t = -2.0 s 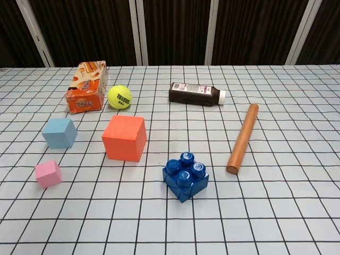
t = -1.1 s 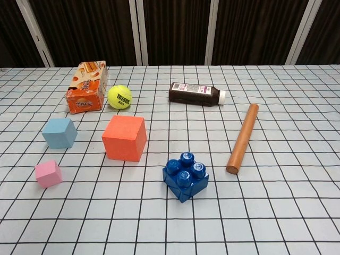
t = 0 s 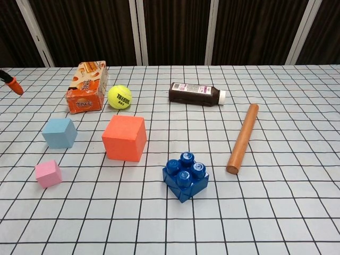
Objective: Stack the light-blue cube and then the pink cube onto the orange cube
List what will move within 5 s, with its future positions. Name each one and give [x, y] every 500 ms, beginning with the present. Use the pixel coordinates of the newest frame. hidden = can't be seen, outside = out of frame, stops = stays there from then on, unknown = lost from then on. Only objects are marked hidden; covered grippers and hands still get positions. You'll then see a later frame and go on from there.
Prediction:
light-blue cube: [60, 133] [60, 133] [60, 133] [60, 133] [61, 133] [65, 131] [75, 107] [102, 101] [115, 109] [120, 113] [119, 116]
robot's left hand: outside [32, 120] [43, 122] [51, 126] [52, 126] [55, 123] [61, 94] [94, 91] [113, 99] [115, 102] [113, 104]

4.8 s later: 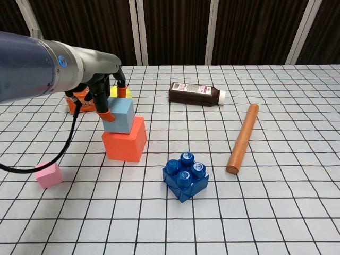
robot's left hand: [113, 104] [115, 105] [116, 106] [93, 89] [32, 125] [28, 154] [6, 168] [21, 170] [36, 173] [40, 168] [31, 162]

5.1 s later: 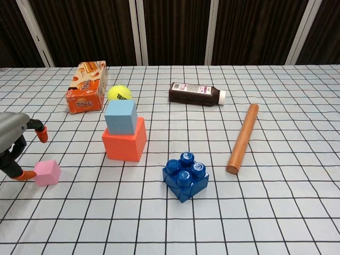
pink cube: [47, 173] [46, 173] [46, 173] [46, 173] [46, 173] [46, 173] [46, 172] [48, 168] [47, 137] [60, 95] [90, 83]
robot's left hand: [29, 160] [28, 156] [28, 165] [37, 175] [35, 173] [37, 172] [36, 170] [39, 167] [33, 138] [45, 83] [82, 69]

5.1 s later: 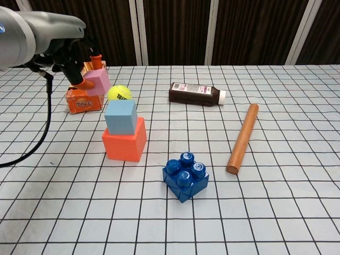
pink cube: [97, 82] [112, 92] [114, 96] [115, 98] stops
robot's left hand: [88, 73] [104, 82] [107, 87] [109, 88] [108, 90] [110, 95] [103, 84] [49, 57] outside outside outside

